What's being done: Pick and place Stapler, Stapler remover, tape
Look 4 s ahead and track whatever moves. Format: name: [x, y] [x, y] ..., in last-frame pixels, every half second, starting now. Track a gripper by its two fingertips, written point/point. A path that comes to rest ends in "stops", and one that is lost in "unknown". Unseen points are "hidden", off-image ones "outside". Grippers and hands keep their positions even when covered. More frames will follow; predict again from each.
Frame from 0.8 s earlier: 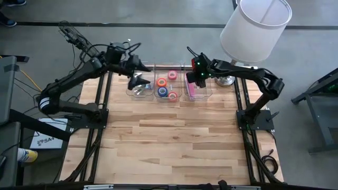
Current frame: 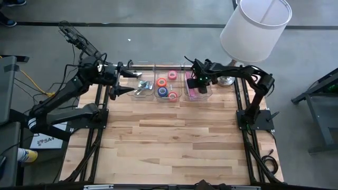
robot's left gripper: [137, 76]/[135, 88] [135, 82]/[132, 93] [131, 86]/[129, 95] [131, 92]/[130, 98] [132, 95]/[130, 101] stops
robot's right gripper: [195, 85]/[199, 84] [195, 87]/[200, 87] [193, 87]/[200, 86] [188, 86]/[195, 83] [177, 100]/[182, 93] [186, 108]/[189, 102] [202, 103]/[204, 99] [206, 102]/[208, 97] [207, 97]/[211, 93]

